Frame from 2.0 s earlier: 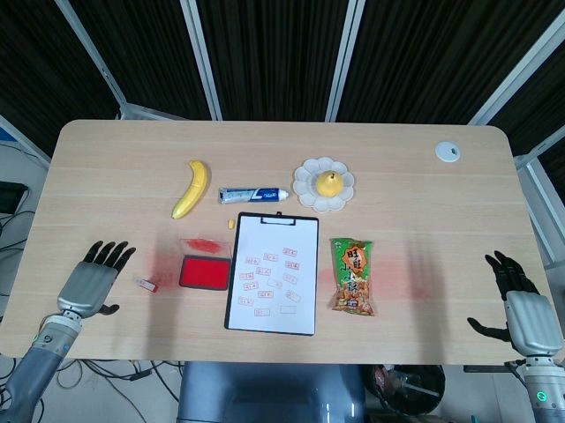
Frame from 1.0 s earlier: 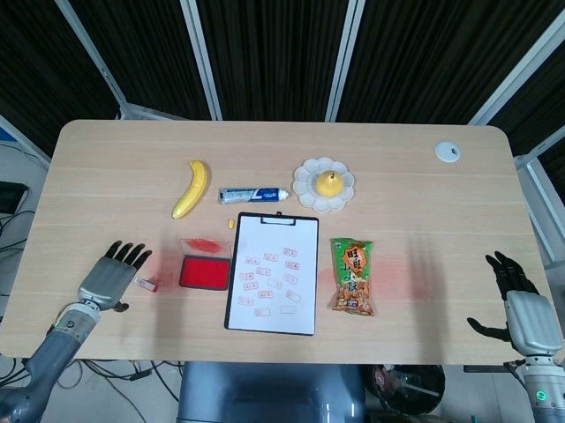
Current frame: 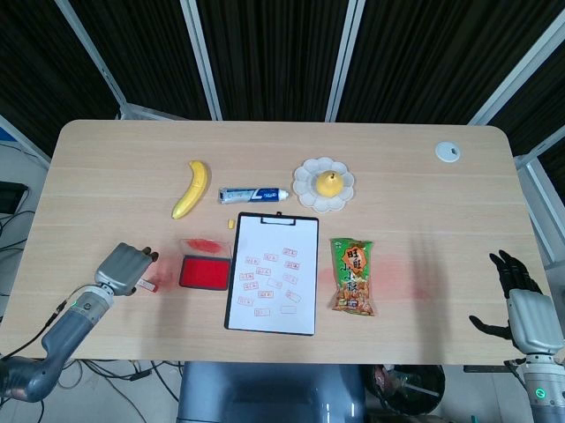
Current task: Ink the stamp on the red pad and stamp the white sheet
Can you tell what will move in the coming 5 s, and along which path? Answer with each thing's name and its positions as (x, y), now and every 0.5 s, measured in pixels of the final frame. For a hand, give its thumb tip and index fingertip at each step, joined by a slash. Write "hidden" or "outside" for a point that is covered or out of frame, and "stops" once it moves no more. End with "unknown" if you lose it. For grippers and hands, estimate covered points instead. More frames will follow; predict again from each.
small white and red stamp: (147, 285) (147, 285) (147, 285) (147, 285) (147, 285) (146, 285) (154, 278) (172, 266) (186, 268) (195, 270) (197, 272)
left robot hand: (135, 290)/(156, 256) (140, 289)/(159, 263) (144, 290)/(157, 271) (143, 289)/(152, 277) (143, 289)/(149, 279) (144, 289)/(149, 280) (153, 283)/(158, 273) (171, 272)/(174, 261) (184, 273)/(188, 262) (192, 274)/(197, 266) (193, 276)/(200, 268)

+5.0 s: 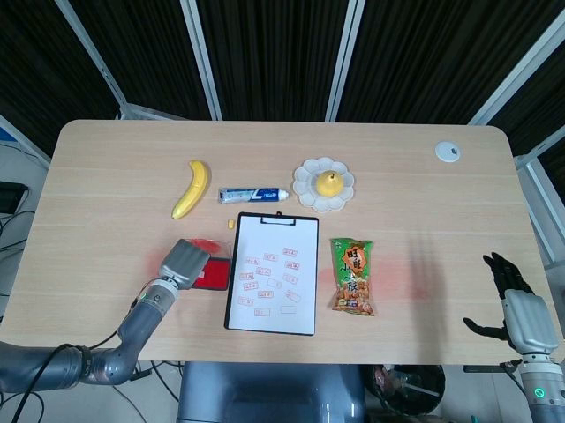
small white and red stamp: (197, 272) (197, 272) (198, 269) (201, 272) (201, 274) (206, 269) (230, 279) (243, 302) (240, 308) stops
left robot hand: (193, 276)/(200, 268) (193, 276)/(200, 267) (195, 273)/(200, 263) (198, 276)/(204, 267) (198, 277)/(204, 268) (202, 272)/(208, 264) (226, 283)/(232, 274) (238, 304)/(246, 296) (236, 310)/(245, 303) stops

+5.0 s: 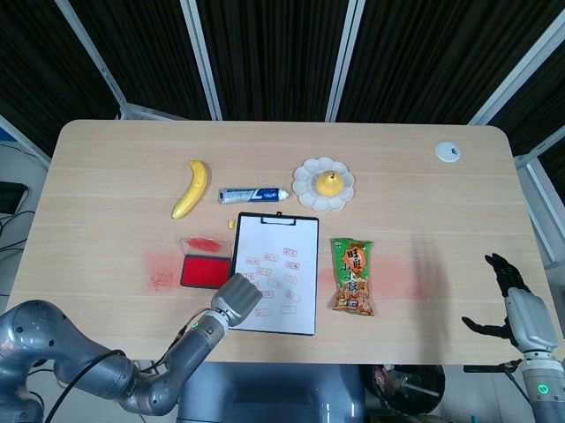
small white and red stamp: (240, 309) (240, 310) (240, 310) (240, 310) (240, 310) (241, 309) (244, 297) (229, 277) (168, 276) (154, 276) (147, 277)
left robot hand: (237, 311)/(245, 304) (237, 312)/(245, 305) (237, 312)/(245, 305) (237, 312)/(245, 306) (237, 312)/(245, 306) (238, 311)/(246, 304) (241, 300)/(249, 292) (226, 280)/(233, 271) (166, 280)/(171, 271) (152, 281)/(157, 271) (145, 282)/(150, 272)

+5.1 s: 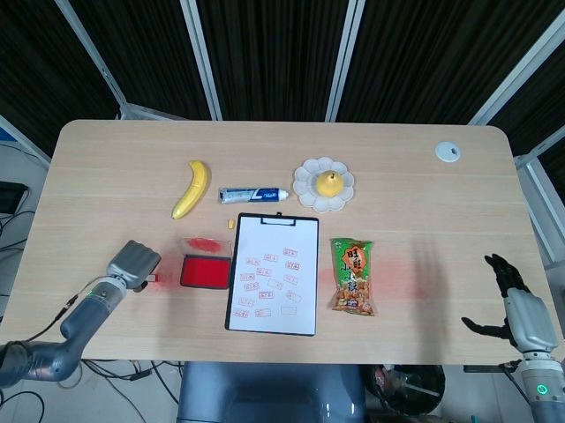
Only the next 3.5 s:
left robot hand: (145, 283)/(149, 272) (149, 284)/(154, 273) (151, 284)/(156, 273) (151, 284)/(157, 272) (151, 283)/(160, 270) (153, 283)/(166, 265) stops

